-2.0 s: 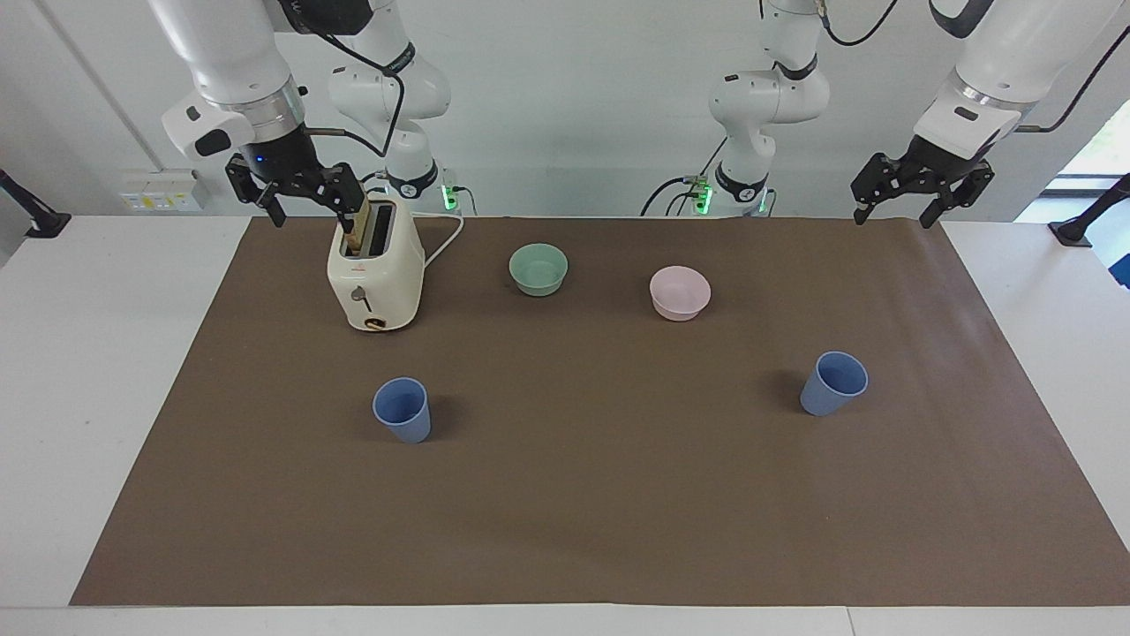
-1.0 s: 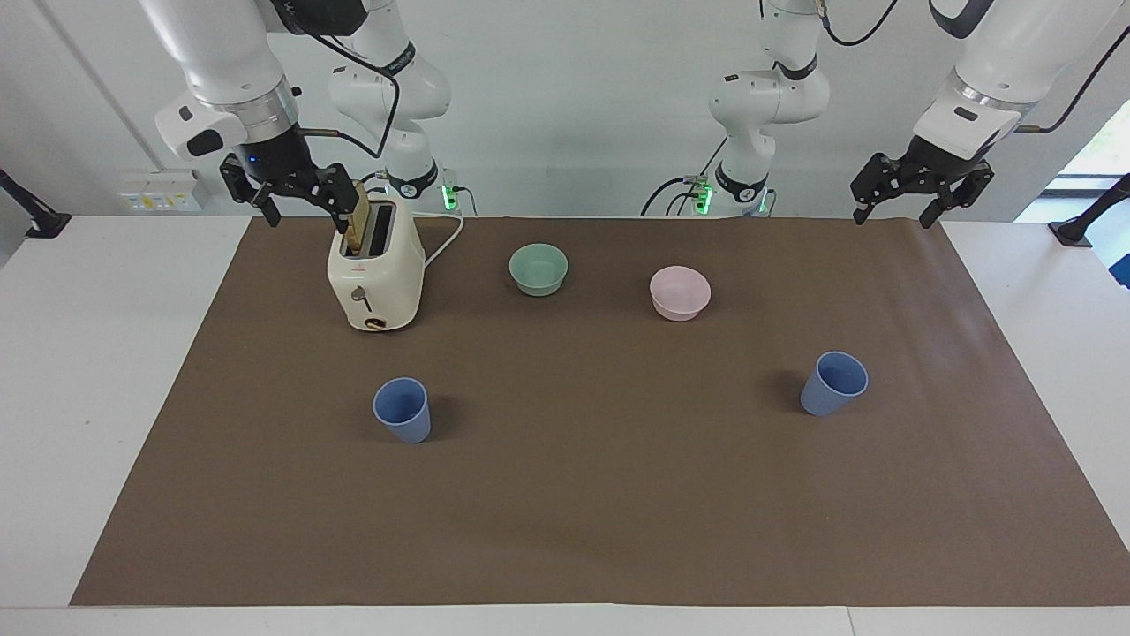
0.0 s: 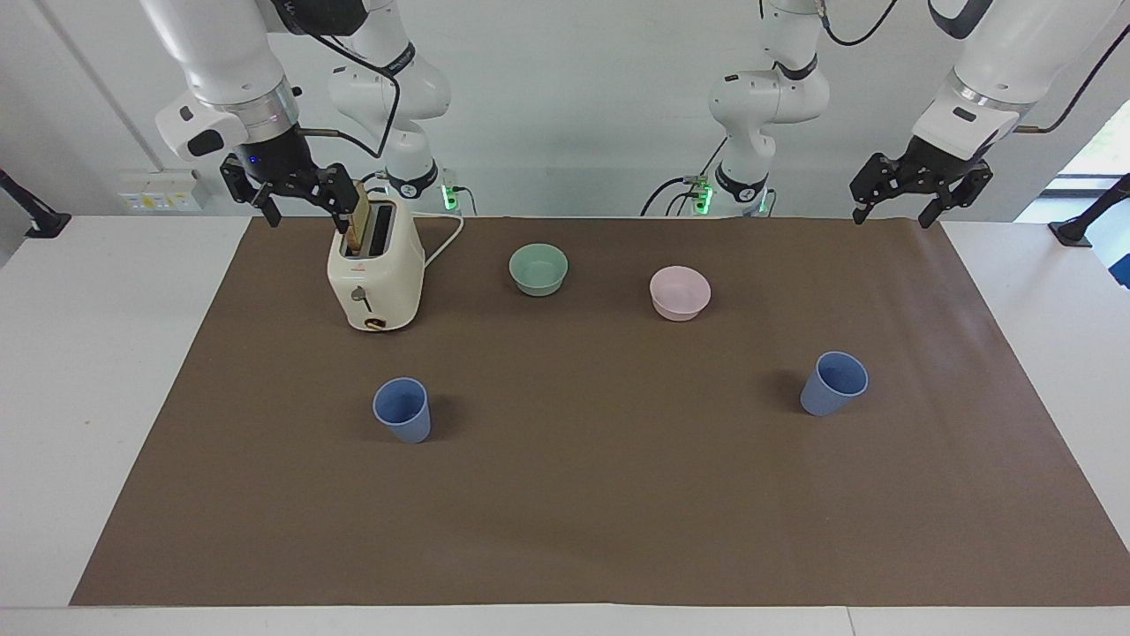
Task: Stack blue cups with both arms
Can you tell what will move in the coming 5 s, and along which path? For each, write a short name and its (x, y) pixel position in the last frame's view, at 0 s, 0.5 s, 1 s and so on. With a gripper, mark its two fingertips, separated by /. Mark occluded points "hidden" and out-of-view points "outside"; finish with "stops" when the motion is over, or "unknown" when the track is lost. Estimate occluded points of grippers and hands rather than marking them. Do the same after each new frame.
robot's left gripper: (862, 220)/(923, 222) (861, 220)/(922, 223) (863, 221)/(924, 223) (901, 239)/(961, 238) (921, 285)/(980, 281) (909, 346)/(962, 339) (871, 374)/(919, 366) (838, 383)/(882, 374) (836, 387)/(880, 377) (846, 389)/(862, 385) (873, 385)/(875, 385)

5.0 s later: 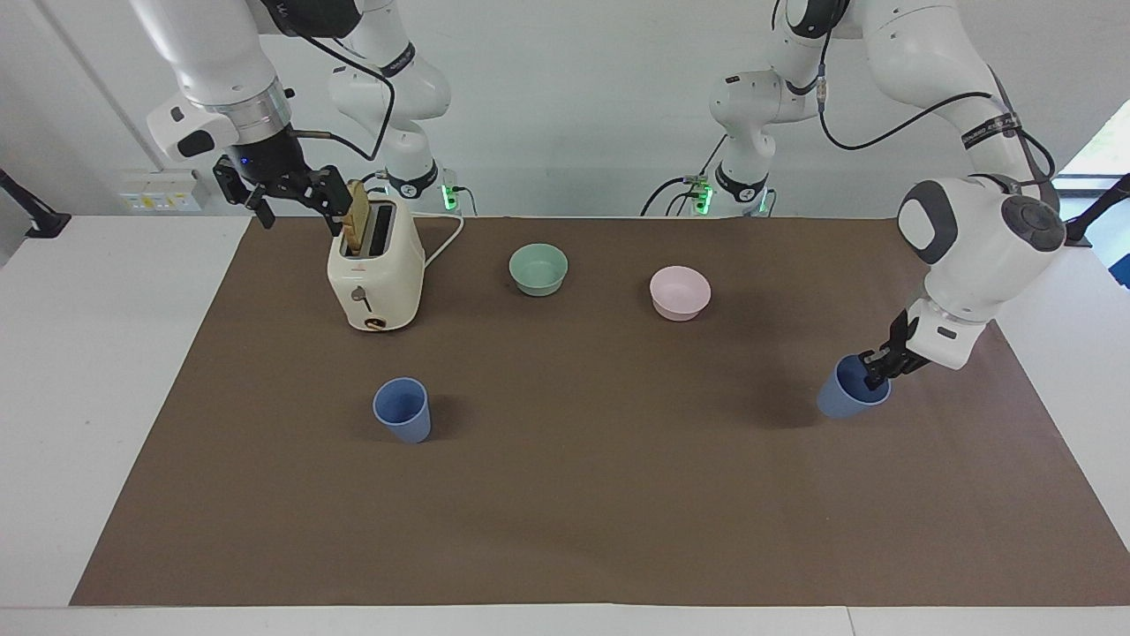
blue cup: (853, 387) (810, 379) (695, 365) (621, 365) (607, 367) stops
blue cup: (403, 410) (403, 410) (403, 410) (403, 410) (403, 410) (403, 410) (403, 410) (403, 410) (402, 410) (401, 408) (438, 385)
robot's left gripper: (873, 386)/(874, 385) (833, 376)/(834, 376) (709, 360)/(710, 359) (636, 366)/(638, 365) (623, 369)/(625, 368) (617, 375)/(645, 369) (658, 364)/(708, 354) (753, 337)/(807, 329) (822, 317)/(879, 315) (846, 277)/(907, 279) (856, 234)/(919, 235)
robot's right gripper: (273, 224)/(336, 231) (272, 225)/(336, 232) (272, 231)/(336, 238) (277, 271)/(340, 277) (285, 338)/(347, 343) (316, 397)/(376, 399) (333, 405)/(390, 407) (344, 403)/(397, 405) (364, 405)/(384, 406) (371, 403)/(374, 403) (418, 363)/(421, 364)

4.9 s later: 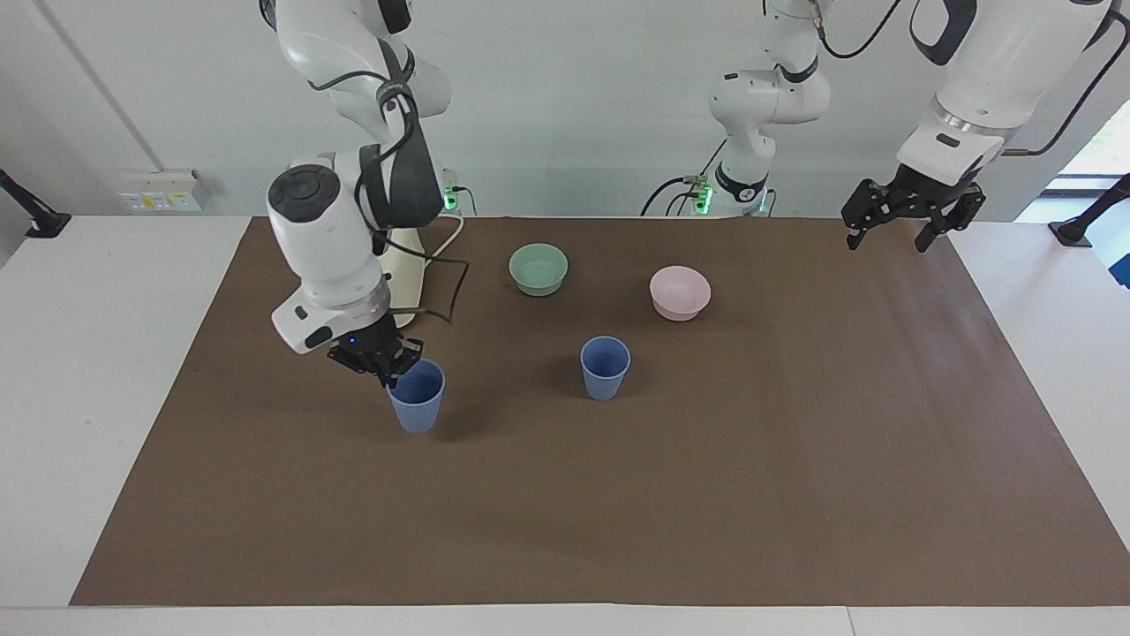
blue cup: (415, 394) (539, 344) (592, 319) (602, 316) (607, 336) (607, 350) (606, 352) stops
robot's right gripper: (402, 374)/(405, 374) (514, 327)/(517, 327) (572, 301)/(575, 301) (586, 319)/(589, 319) (582, 326)/(585, 326) (582, 339)/(585, 339) (577, 339)/(588, 340) (539, 323)/(588, 326) (422, 284)/(479, 289) (329, 243)/(391, 250) (308, 231)/(371, 236)

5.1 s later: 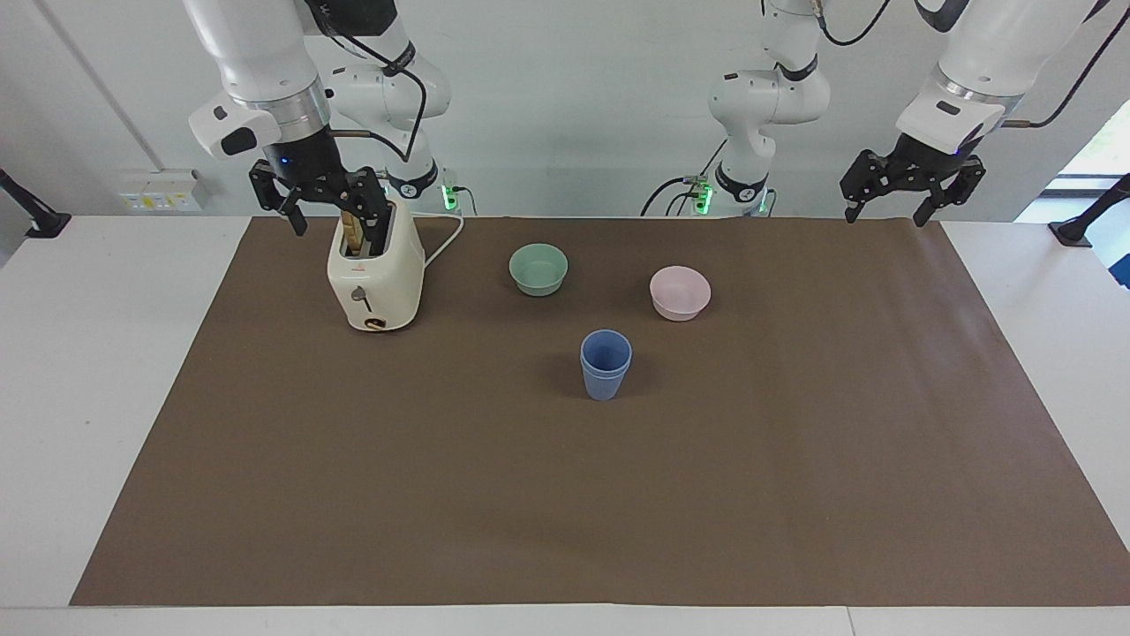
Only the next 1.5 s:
robot's right gripper: (306, 231)/(370, 236) (297, 219)/(362, 225) (289, 218)/(355, 224) (286, 219)/(351, 224)

